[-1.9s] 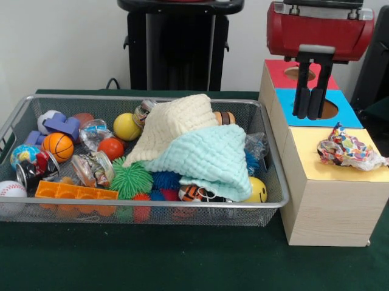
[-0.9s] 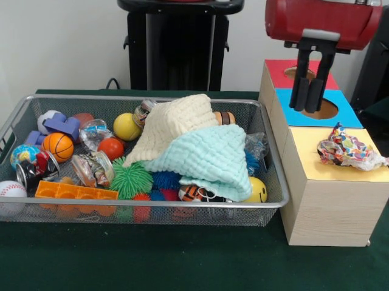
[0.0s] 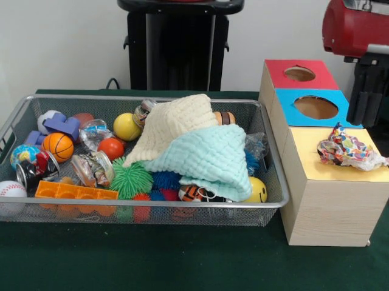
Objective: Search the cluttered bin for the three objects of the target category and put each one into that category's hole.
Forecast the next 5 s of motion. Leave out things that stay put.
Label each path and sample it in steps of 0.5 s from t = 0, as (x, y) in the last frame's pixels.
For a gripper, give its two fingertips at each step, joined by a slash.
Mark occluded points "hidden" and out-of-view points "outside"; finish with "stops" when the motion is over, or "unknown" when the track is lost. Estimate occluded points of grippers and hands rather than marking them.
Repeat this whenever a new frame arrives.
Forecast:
gripper: (356, 122)/(356, 122) (358, 131)/(358, 131) (357, 136)/(357, 136) (358, 145)/(358, 145) (354, 141)/(354, 141) (345, 131)/(345, 131) (338, 132)/(338, 132) (351, 134)/(351, 134) (367, 134)/(367, 134) (352, 145)/(352, 145) (349, 152)/(349, 152)

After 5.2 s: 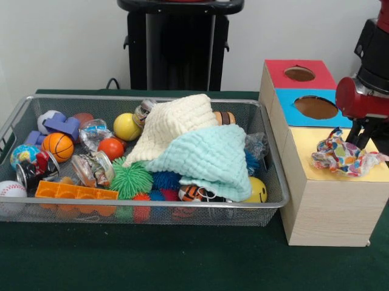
crumpled colorful wrapper: (344, 156) (345, 157) (346, 158) (345, 157) (343, 160) (342, 155) (347, 149) stops
gripper: (349, 153)/(349, 153) (342, 160)/(342, 160) (340, 163)/(340, 163) (332, 187)/(332, 187) (328, 192)/(328, 192) (328, 186)/(328, 186) (336, 125)/(336, 125) (352, 103)/(352, 103) (359, 101)/(359, 101) (374, 109)/(374, 109) outside

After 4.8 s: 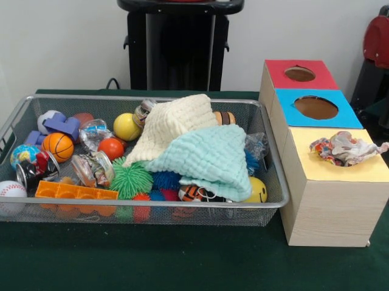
gripper: (387, 124)/(387, 124) (383, 134)/(383, 134) (360, 142)/(360, 142) (340, 144)/(340, 144) (334, 147)/(334, 147) (340, 157)/(340, 157) (341, 155)/(341, 155) (338, 148)/(338, 148) (335, 141)/(335, 141) (342, 135)/(342, 135) (360, 134)/(360, 134)

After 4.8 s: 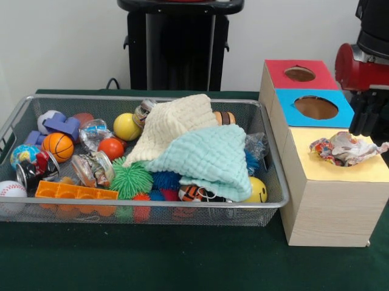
gripper: (357, 134)/(357, 134) (368, 133)/(368, 133) (366, 133)/(366, 133) (361, 134)/(361, 134) (348, 138)/(348, 138) (344, 143)/(344, 143) (335, 150)/(335, 150) (330, 163)/(330, 163) (332, 164)/(332, 164) (334, 165)/(334, 165) (338, 165)/(338, 165)

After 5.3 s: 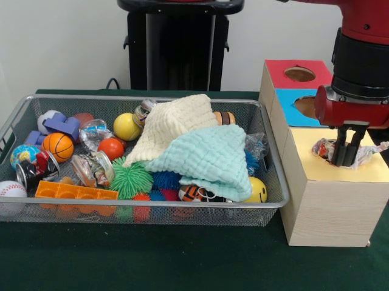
crumpled colorful wrapper: (347, 153) (343, 152) (339, 151) (339, 152) hidden hidden (338, 155) (337, 159) stops
gripper: (338, 165)/(338, 165) (330, 162)/(330, 162) (324, 156)/(324, 156) (321, 169)/(321, 169) (323, 187)/(323, 187) (325, 190)/(325, 190) (331, 142)/(331, 142) (350, 47)/(350, 47) (348, 19)/(348, 19) (312, 86)/(312, 86) (294, 127)/(275, 121)

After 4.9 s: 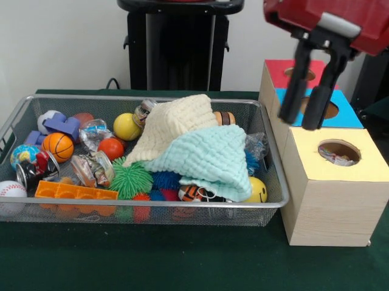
gripper: (291, 124)/(285, 122) (265, 147)/(221, 138) (246, 165)/(204, 160) (253, 166)/(218, 165) (236, 148)/(206, 148) (212, 111)/(184, 111) (210, 134)/(183, 134) (218, 176)/(194, 178) (225, 190)/(204, 193) (223, 190)/(202, 193) (209, 190)/(209, 190)

